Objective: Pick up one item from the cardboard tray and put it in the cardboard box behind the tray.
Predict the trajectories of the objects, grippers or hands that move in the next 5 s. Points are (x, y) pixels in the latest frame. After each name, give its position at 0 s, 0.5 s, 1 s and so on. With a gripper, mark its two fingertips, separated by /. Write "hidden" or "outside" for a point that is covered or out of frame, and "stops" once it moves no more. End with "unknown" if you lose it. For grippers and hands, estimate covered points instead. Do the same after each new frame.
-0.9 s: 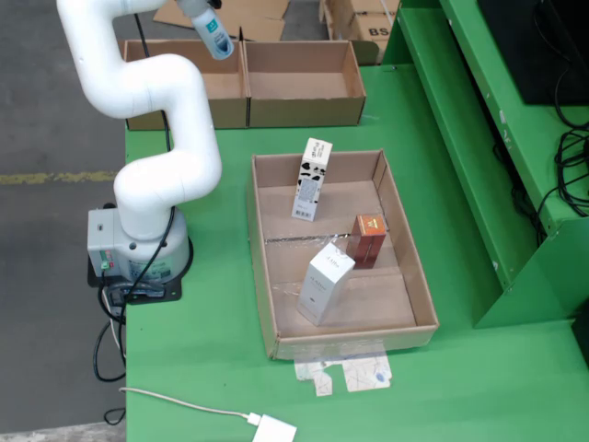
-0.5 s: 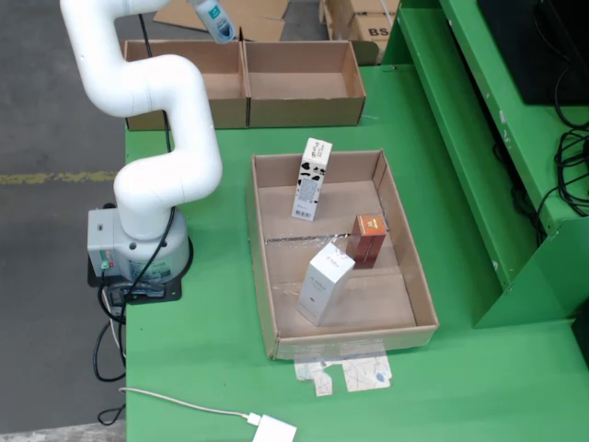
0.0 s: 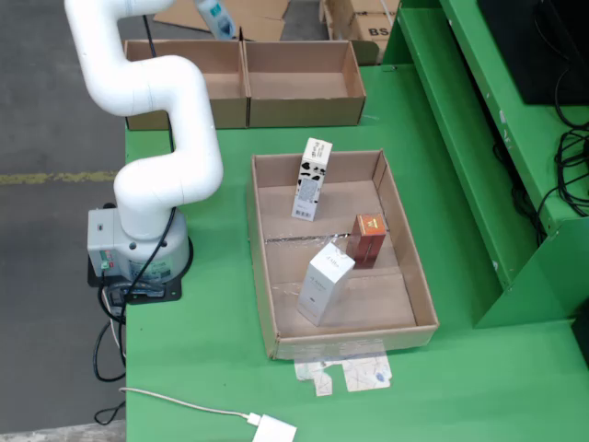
white bottle with teal label: (213, 10) (219, 37) (220, 54) (207, 60) (192, 65) (193, 70) (196, 73) (198, 75) (198, 75) (200, 76) (205, 78)
black robot gripper: outside (198, 20)/(230, 16) (200, 41)/(232, 36) (186, 47)/(219, 43) (170, 52)/(203, 48) (170, 57)/(204, 54) (173, 61)/(207, 58) (175, 63)/(209, 61) (175, 63)/(209, 61) (171, 61)/(212, 60) (162, 58)/(219, 56)

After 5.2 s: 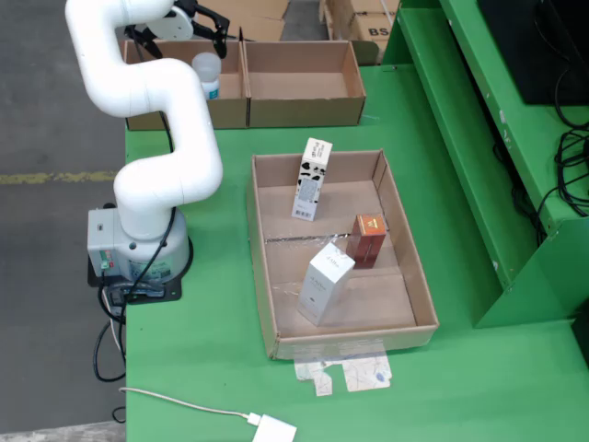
black robot gripper: (158, 56)/(222, 55) (158, 56)/(222, 55) (158, 56)/(222, 55) (158, 46)/(222, 43) (158, 20)/(225, 14) (163, 6)/(230, 0) outside outside outside (166, 3)/(232, 0) (170, 12)/(236, 15)

